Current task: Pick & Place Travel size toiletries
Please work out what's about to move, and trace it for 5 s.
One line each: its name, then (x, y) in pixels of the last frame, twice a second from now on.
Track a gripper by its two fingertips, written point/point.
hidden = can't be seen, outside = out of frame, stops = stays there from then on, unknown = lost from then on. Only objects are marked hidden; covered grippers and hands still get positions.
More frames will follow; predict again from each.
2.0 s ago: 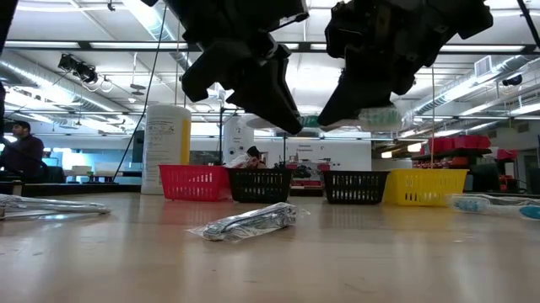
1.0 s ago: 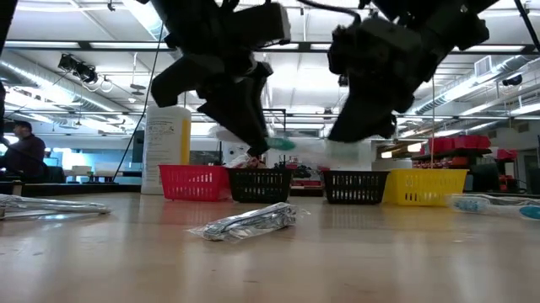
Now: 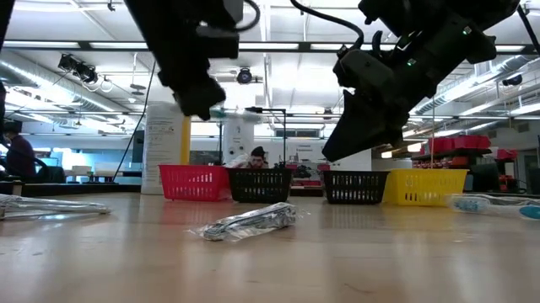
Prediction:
wrapped green toothbrush: (218, 114) (219, 121) (220, 132) (223, 163) stops
robot's left gripper: (205, 115)/(206, 117) (195, 95)/(197, 95) (217, 141)/(219, 141) (210, 164)/(217, 163) (219, 141)/(228, 138) (226, 117)/(234, 112) stops
robot's right gripper: (326, 154)/(330, 158) (323, 148)/(326, 153) (321, 146)/(324, 151) (330, 155)/(331, 158) (318, 141)/(316, 142) (314, 145)/(313, 145) (311, 142)/(310, 143) (301, 132)/(300, 133) (298, 131)/(298, 132) (290, 118)/(291, 122) (290, 119)/(292, 123)

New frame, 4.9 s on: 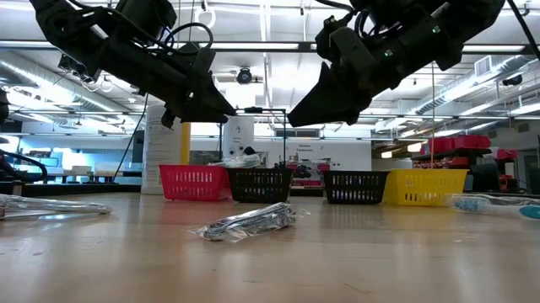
robot's left gripper: (227, 119)/(235, 112) (227, 119)/(235, 112) (227, 119)/(235, 112) (227, 119)/(235, 112) (227, 119)/(235, 112) (228, 116)/(235, 110) (244, 91)/(247, 78) (256, 21)/(253, 2) outside (247, 4)/outside (267, 35)/(268, 16)
robot's right gripper: (290, 119)/(291, 123) (290, 119)/(291, 122) (289, 116)/(292, 124) (291, 111)/(291, 124) (291, 112)/(291, 125) (291, 112)/(291, 125) (296, 121)/(296, 132) (294, 120)/(295, 131) (286, 115)/(291, 123) (282, 109)/(288, 117) (282, 109)/(288, 117)

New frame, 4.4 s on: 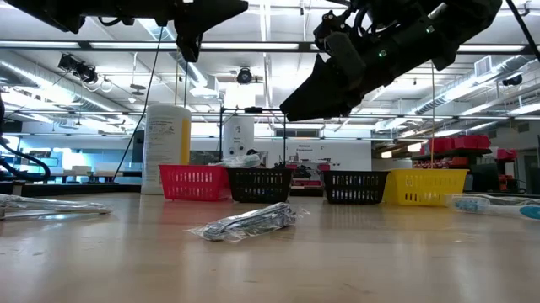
robot's left gripper: (247, 4)/outside (263, 32)/(263, 12) (268, 37)/(270, 19) (262, 61)/(264, 46) (239, 89)/(238, 72) (185, 157)/(185, 149) (183, 158)/(183, 150) (178, 164)/(177, 158) (184, 160)/(185, 156) stops
robot's right gripper: (282, 109)/(288, 117) (282, 109)/(288, 117) (283, 110)/(288, 118) (301, 122)/(297, 133) (405, 171)/(367, 173) (360, 131)/(329, 137) (434, 183)/(388, 186) (480, 213)/(442, 206) outside outside outside

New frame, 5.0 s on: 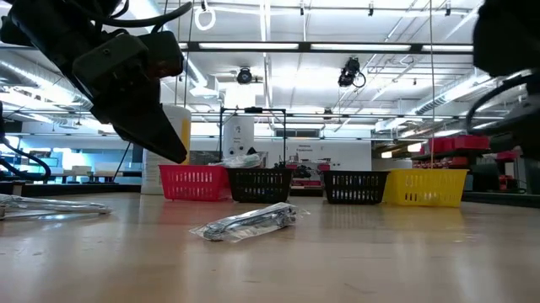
wrapped blue toothbrush: hidden hidden hidden (333, 67) (308, 59) (282, 51) (270, 51) (269, 55) (249, 69) (214, 89) (195, 133)
robot's left gripper: (184, 160)/(185, 156) (183, 161)/(185, 155) (187, 157)/(189, 153) (232, 100)/(233, 93) (264, 61)/(266, 46) (270, 50)/(272, 34) (274, 55)/(275, 41) (275, 59)/(275, 57) (263, 93)/(264, 91) (218, 91)/(220, 90) (192, 143)/(194, 142)
robot's right gripper: outside outside outside (329, 92)/(328, 92) (296, 74)/(295, 76) (279, 63)/(279, 65) (265, 73)/(265, 75) (265, 76)/(265, 79) (274, 110)/(275, 115) (292, 143)/(293, 146) (292, 143)/(293, 146)

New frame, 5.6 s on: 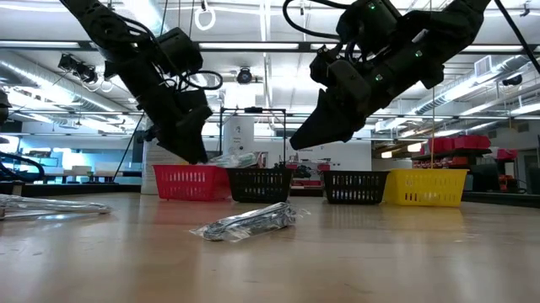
wrapped silver nail clipper: (52, 207) (52, 207) (52, 207) (52, 207) (52, 207) (52, 207) (52, 207) (53, 207) (69, 202) (145, 166) (220, 130)
robot's left gripper: (196, 161)/(206, 161) (229, 126)/(237, 123) (232, 105)/(237, 94) (179, 109)/(176, 93) (160, 120)/(157, 107) (162, 119)/(160, 106) (141, 135)/(141, 125) (110, 151)/(107, 139) (48, 225)/(32, 232) (89, 215)/(85, 217) (229, 133)/(230, 131)
robot's right gripper: (292, 143)/(293, 147) (293, 141)/(292, 143) (294, 113)/(290, 112) (284, 86)/(280, 87) (276, 72)/(274, 76) (279, 75)/(272, 83) (282, 121)/(270, 124) (282, 122)/(270, 126) (280, 119)/(269, 122) (280, 117)/(268, 120) (275, 123)/(267, 123)

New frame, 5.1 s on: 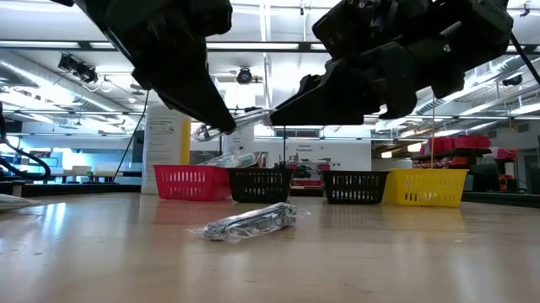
wrapped silver nail clipper: (235, 123) (245, 118) (252, 109) (270, 125) (313, 139) (347, 165) (351, 186) (353, 193) stops
robot's left gripper: (236, 131)/(237, 129) (249, 120)/(251, 118) (254, 115)/(256, 112) (255, 113)/(260, 108) (255, 113)/(262, 106) (257, 111)/(264, 103) (257, 110)/(265, 102) (256, 112)/(264, 103) (175, 114)/(181, 101) (7, 153)/(30, 156) outside
robot's right gripper: (276, 119)/(266, 120) (270, 108)/(263, 110) (268, 108)/(265, 109) (279, 136)/(277, 136) (336, 114)/(339, 112) (345, 167)/(349, 164) (345, 174)/(349, 170) (342, 173)/(348, 169) (324, 147)/(330, 145) (287, 109)/(289, 115) (288, 114)/(291, 119)

